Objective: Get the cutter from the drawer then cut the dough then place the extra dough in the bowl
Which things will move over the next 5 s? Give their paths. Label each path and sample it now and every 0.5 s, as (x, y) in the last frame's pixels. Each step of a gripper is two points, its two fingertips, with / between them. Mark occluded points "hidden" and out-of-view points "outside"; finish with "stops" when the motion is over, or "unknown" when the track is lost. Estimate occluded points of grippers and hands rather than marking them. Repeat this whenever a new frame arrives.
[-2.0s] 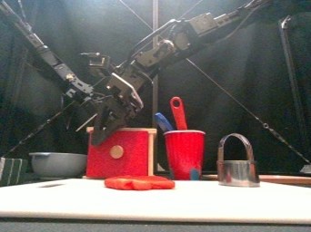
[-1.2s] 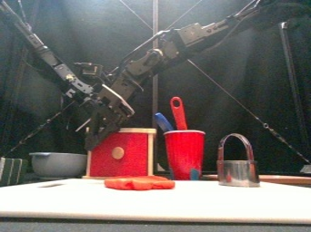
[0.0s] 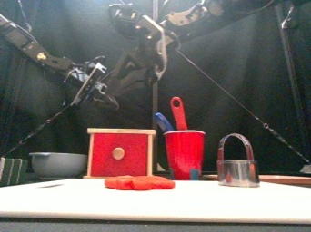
round metal dough cutter: (238, 165) (238, 165) (238, 165) (238, 165) (231, 160) (197, 137) (171, 135) (149, 147) (140, 155) stops
robot's left gripper: (116, 104)/(120, 99) (110, 83)/(112, 76) (109, 80)/(108, 70) (119, 108)/(119, 90) (121, 113)/(122, 94) (119, 115)/(121, 97) (101, 122)/(101, 104) (92, 113)/(90, 95) (91, 114)/(89, 95) (92, 114)/(90, 95) (95, 111)/(90, 92)
robot's right gripper: (111, 79)/(113, 84) (188, 80)/(186, 85) (249, 95)/(243, 106) (251, 114)/(238, 128) (244, 133)/(230, 142) (217, 110)/(211, 118) (158, 95)/(156, 106) (147, 109)/(146, 119) (143, 118)/(143, 127) (146, 117)/(145, 132) (162, 86)/(158, 107)

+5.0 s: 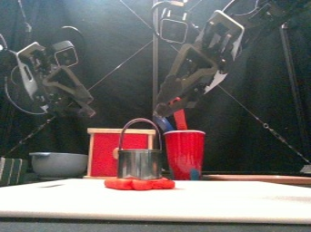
robot's left gripper: (95, 111)/(90, 92) (101, 94)/(84, 76) (115, 128)/(103, 118) (129, 126)/(119, 115) (132, 130)/(123, 119) (130, 135)/(121, 127) (129, 135)/(122, 129) (128, 138)/(122, 133) (127, 143)/(121, 139) (127, 151)/(121, 148) (124, 160)/(118, 159)
robot's right gripper: (162, 86)/(158, 107) (185, 89)/(184, 111) (177, 107)/(175, 127) (162, 111)/(162, 130) (160, 114)/(160, 132) (157, 118)/(158, 135) (156, 121)/(157, 137) (155, 128)/(156, 138) (157, 133)/(158, 142) (158, 137)/(158, 146) (157, 143)/(158, 152)

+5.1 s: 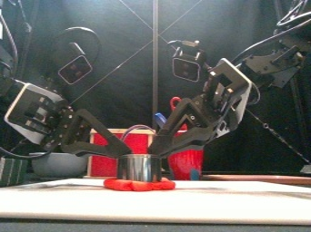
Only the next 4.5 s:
robot's left gripper: (124, 160)/(118, 159) (124, 163)/(118, 161) (123, 163)/(117, 162) (123, 169)/(118, 169) (125, 165)/(119, 162) (128, 153)/(121, 148) (125, 134)/(117, 127) (117, 151)/(108, 147) (119, 156)/(114, 155) (119, 164)/(113, 164)
robot's right gripper: (157, 144)/(158, 152) (159, 150)/(160, 158) (161, 156)/(162, 164) (164, 161)/(165, 168) (163, 155)/(164, 163) (162, 145)/(162, 158) (155, 139)/(156, 152) (141, 130)/(145, 143) (139, 128)/(142, 141) (140, 130)/(142, 141)

